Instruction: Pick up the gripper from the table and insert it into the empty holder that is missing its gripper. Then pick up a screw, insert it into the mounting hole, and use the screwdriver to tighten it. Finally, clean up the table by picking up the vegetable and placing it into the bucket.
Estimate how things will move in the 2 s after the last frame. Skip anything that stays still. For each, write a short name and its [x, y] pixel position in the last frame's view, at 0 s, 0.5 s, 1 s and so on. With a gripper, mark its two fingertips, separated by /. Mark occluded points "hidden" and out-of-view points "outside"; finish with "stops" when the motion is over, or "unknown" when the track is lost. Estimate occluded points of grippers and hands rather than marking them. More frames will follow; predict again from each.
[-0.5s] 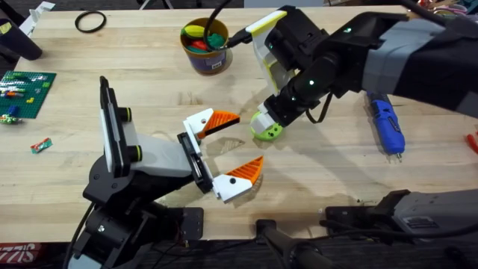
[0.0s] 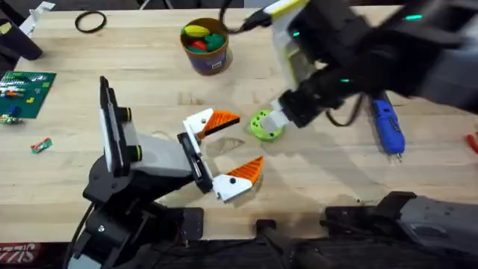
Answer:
right gripper: [266, 129]/[264, 122] [260, 152]/[258, 145] [264, 144]/[261, 135] [266, 142]/[263, 129] [268, 140]/[264, 125]

